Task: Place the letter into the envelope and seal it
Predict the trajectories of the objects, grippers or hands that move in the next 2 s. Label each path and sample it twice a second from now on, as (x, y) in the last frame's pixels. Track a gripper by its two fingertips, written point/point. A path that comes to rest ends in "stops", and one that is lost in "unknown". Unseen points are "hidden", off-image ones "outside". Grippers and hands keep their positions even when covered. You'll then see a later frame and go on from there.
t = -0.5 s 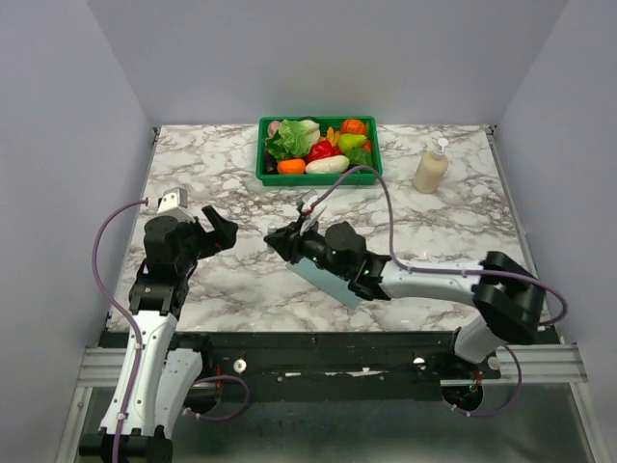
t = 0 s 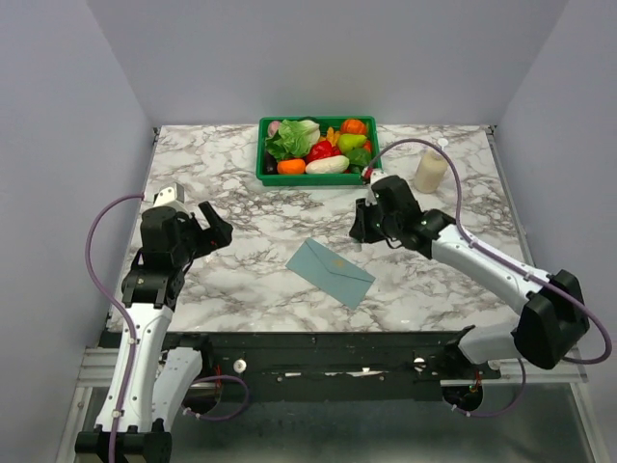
robot's right gripper: (351, 233)/(356, 231) (357, 244)/(362, 243) (348, 243)/(364, 241) (346, 223)/(375, 220) (368, 238)/(397, 235)

